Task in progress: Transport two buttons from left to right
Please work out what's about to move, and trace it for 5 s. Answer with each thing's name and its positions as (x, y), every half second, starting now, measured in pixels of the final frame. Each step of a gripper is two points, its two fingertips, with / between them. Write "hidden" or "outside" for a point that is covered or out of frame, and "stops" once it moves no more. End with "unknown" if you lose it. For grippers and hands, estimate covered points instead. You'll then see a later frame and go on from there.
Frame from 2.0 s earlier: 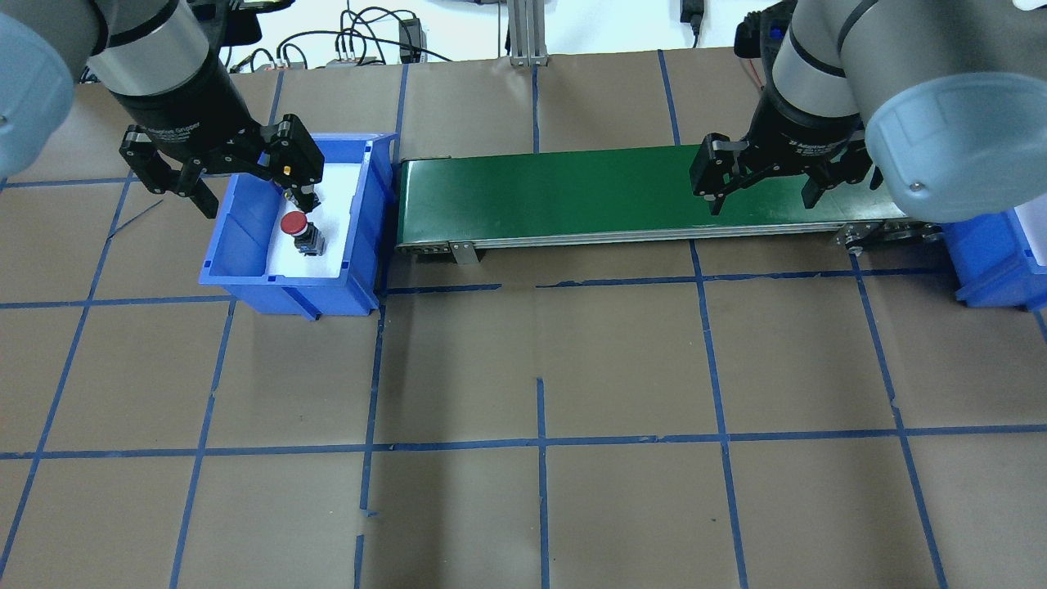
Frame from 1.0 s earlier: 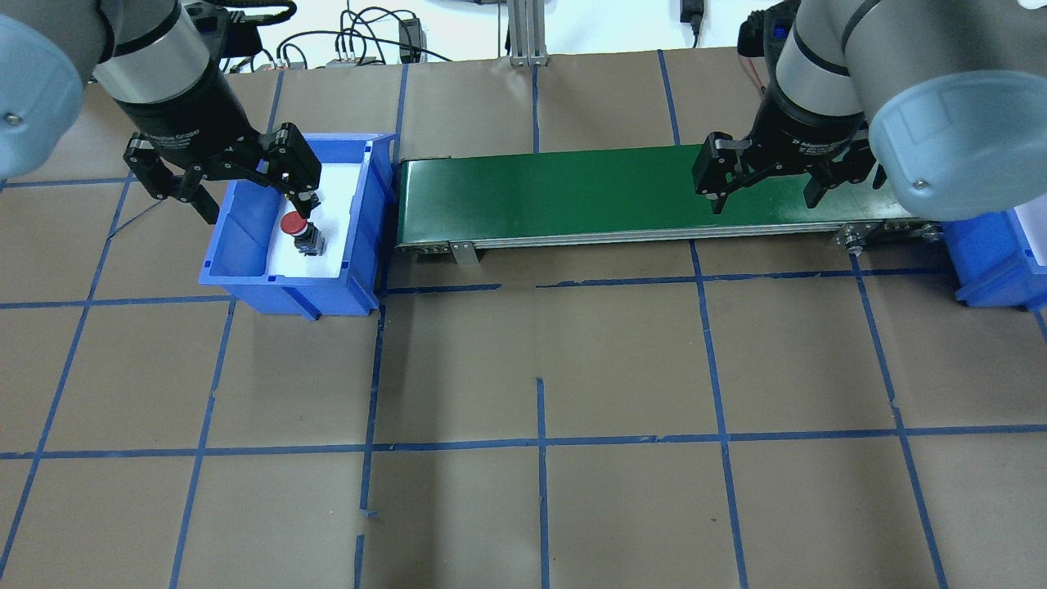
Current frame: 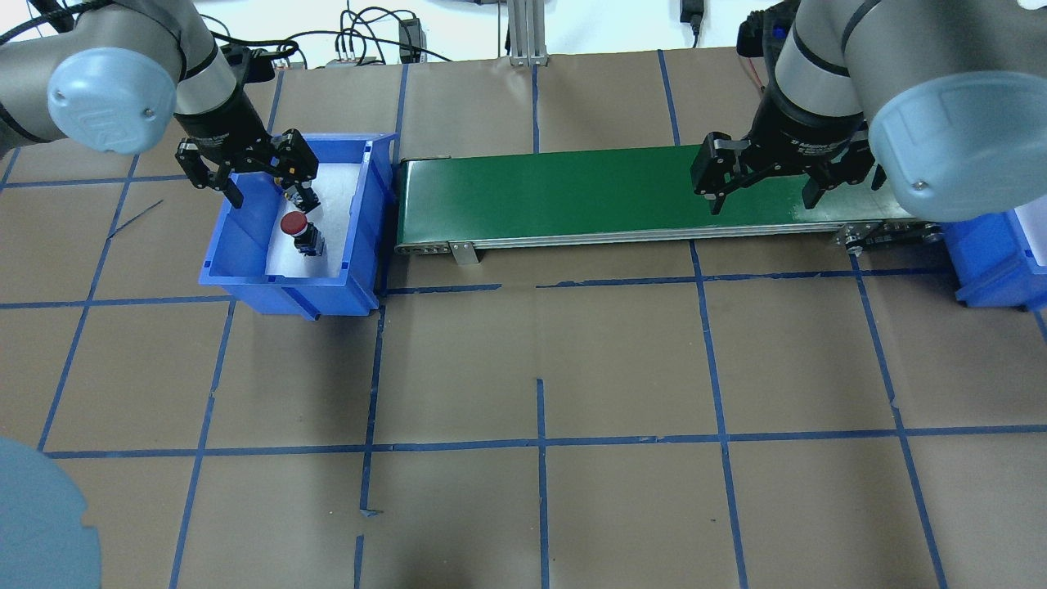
red push button: (303, 232) (303, 232) (303, 232) (303, 228) (293, 199) (316, 184) (357, 176) (400, 170) (442, 164) (444, 176) (445, 190)
robot's left gripper: (243, 203)/(307, 197) (263, 211)/(321, 206) (277, 230)/(331, 226) (295, 237)/(320, 235) (286, 206)/(307, 205) (304, 194)/(327, 191) (393, 192)/(417, 188) (431, 179)/(453, 175) (435, 172)/(456, 169) (436, 185)/(457, 182) (436, 200)/(457, 198)

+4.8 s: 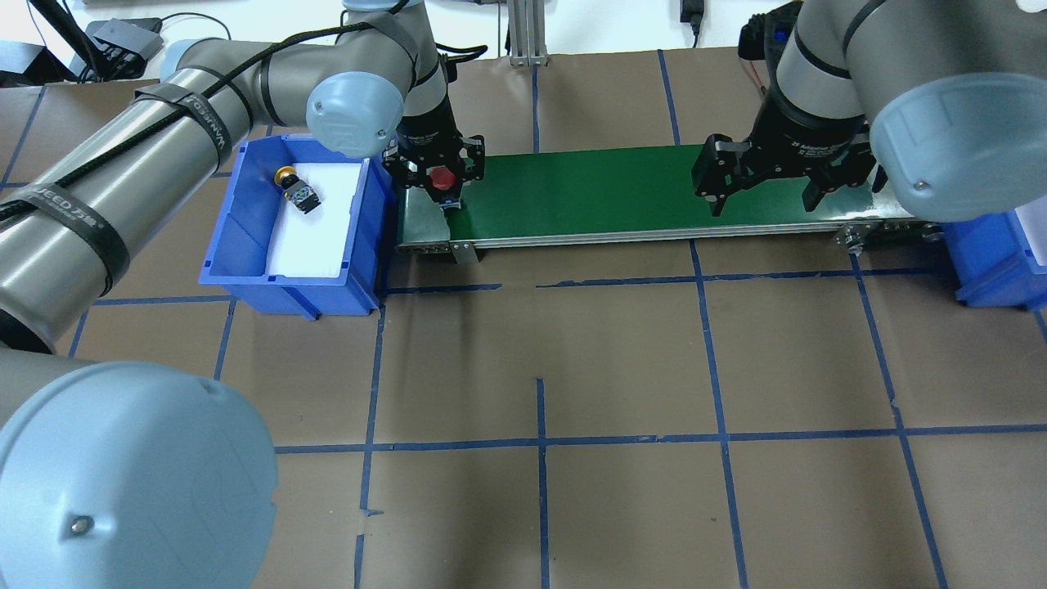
red push button: (445, 188) (446, 192) (453, 192) (461, 191) (470, 191) (478, 191) (486, 190) (496, 190) (506, 189) (515, 188) (524, 187)
robot's left gripper: (436, 196)/(457, 194) (435, 199)/(458, 196) (413, 186)/(472, 178) (377, 179)/(442, 169) (309, 188)/(378, 177) (278, 188)/(346, 178) (290, 187)/(351, 183) (295, 192)/(352, 187) (296, 186)/(352, 178) stops

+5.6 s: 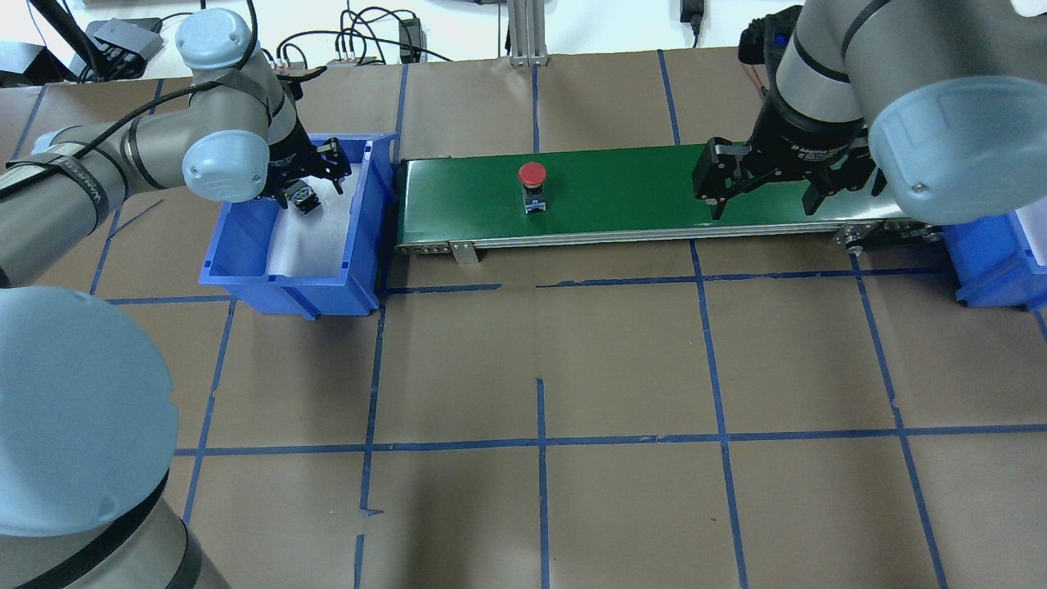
red push button: (533, 187) (540, 187) (549, 187) (559, 187) (567, 186) (575, 185) (583, 185) (593, 184) (602, 183) (611, 183) (620, 183)
yellow push button: (296, 190) (296, 190) (296, 190) (297, 187) (298, 187) (298, 188) (298, 188) (296, 184) (294, 178) (316, 171) (371, 174)
robot's left gripper: (287, 202)/(337, 188) (281, 205)/(332, 191) (286, 202)/(332, 188) (290, 197)/(323, 186) (292, 195)/(319, 186) (280, 195)/(329, 179) (288, 205)/(331, 190) (298, 203)/(322, 195) (289, 203)/(315, 195) (320, 195)/(349, 188) (376, 198)/(406, 195)

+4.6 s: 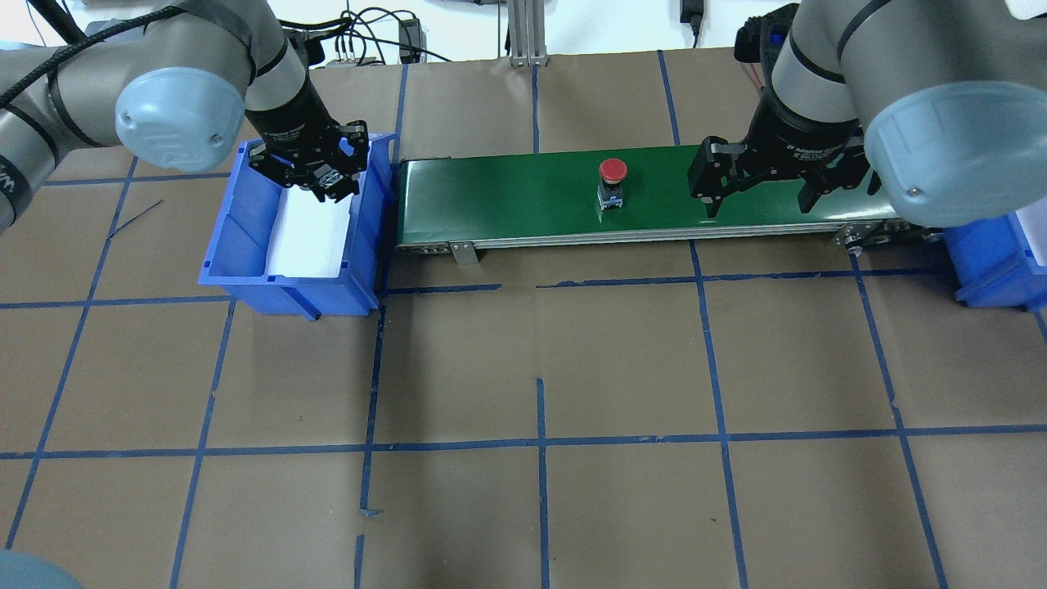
red push button: (612, 183) (621, 183) (629, 182) (638, 182) (646, 182) (654, 182) (663, 180) (678, 178) (761, 154) (912, 138) (955, 160)
yellow push button: (322, 170) (377, 175) (422, 179) (442, 180) (450, 182) (452, 185) (455, 190) (461, 191) (469, 191) (477, 191) (485, 191)
robot's left gripper: (327, 194)/(356, 188) (382, 200)/(412, 197) (415, 196)/(442, 200) (430, 193)/(454, 199) (436, 197)/(460, 204) (437, 207)/(460, 214) (427, 197)/(468, 209) (390, 186)/(448, 203) (266, 202)/(340, 218) (208, 218)/(292, 231) (205, 213)/(290, 225)
robot's right gripper: (713, 210)/(797, 206) (711, 212)/(796, 208) (696, 192)/(777, 188) (657, 147)/(730, 148) (642, 165)/(705, 166) (636, 159)/(696, 160) (638, 166)/(694, 167) (662, 174)/(690, 175) (736, 144)/(767, 146) (933, 124)/(968, 122) outside

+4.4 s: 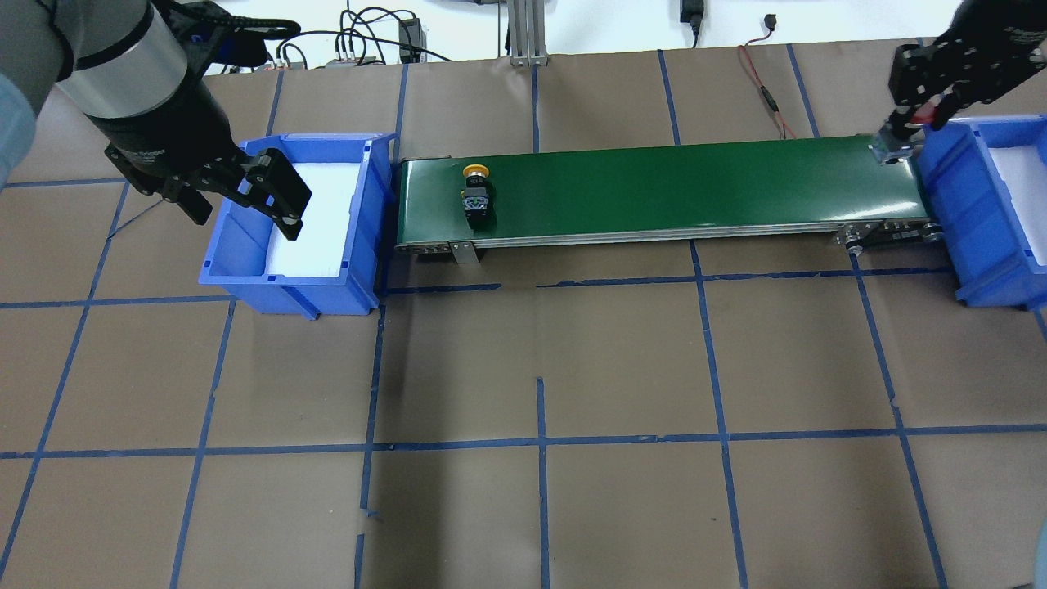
red push button: (905, 134) (948, 156) (990, 178) (1033, 200) (1039, 204) stops
yellow push button: (476, 191) (484, 191) (492, 190) (500, 190) (507, 190) (514, 189) (521, 188) (529, 188) (537, 188) (545, 187) (554, 187)
robot's left gripper: (211, 218)/(294, 232) (207, 212)/(292, 224) (194, 205)/(280, 209) (219, 211)/(308, 205) (221, 220)/(309, 213) stops
robot's right gripper: (902, 124)/(936, 124) (1044, 132)/outside outside outside outside outside (1041, 130)/outside (937, 111)/(1022, 106) (793, 121)/(881, 114) (744, 136)/(831, 130) (742, 140)/(829, 134)

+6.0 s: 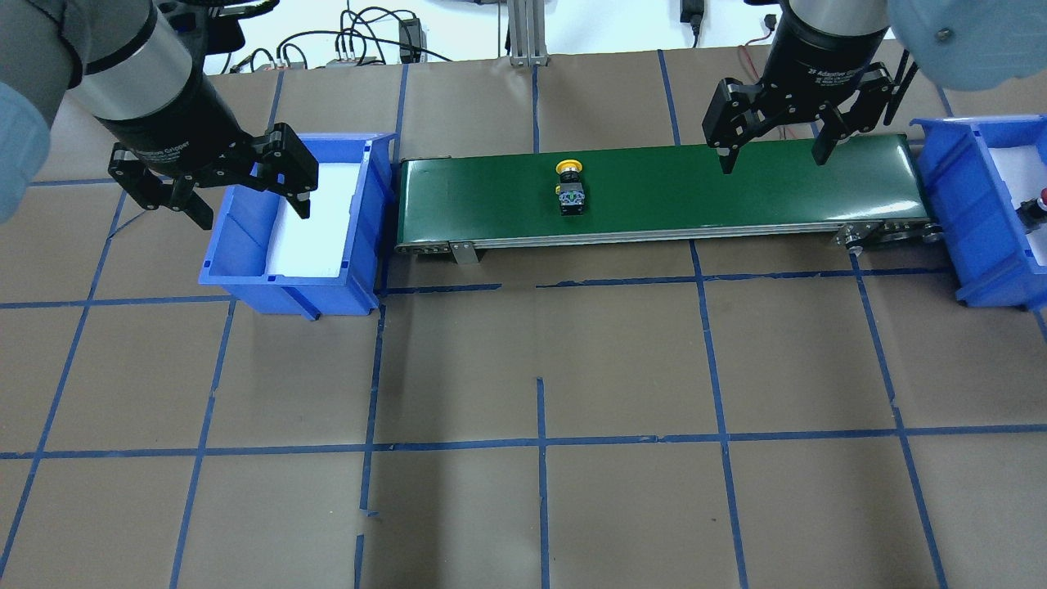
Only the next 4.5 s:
yellow push button: (571, 187) (580, 187) (587, 185) (597, 185) (605, 185) (614, 185) (623, 184) (632, 183) (641, 183) (650, 182)
robot's right gripper: (727, 167)/(813, 160) (724, 170)/(809, 163) (708, 155)/(788, 148) (691, 156)/(768, 149) (696, 157)/(774, 151) (704, 163)/(783, 157) (702, 172)/(781, 165) (689, 175)/(766, 170) (668, 162)/(738, 159) (645, 164)/(711, 159)

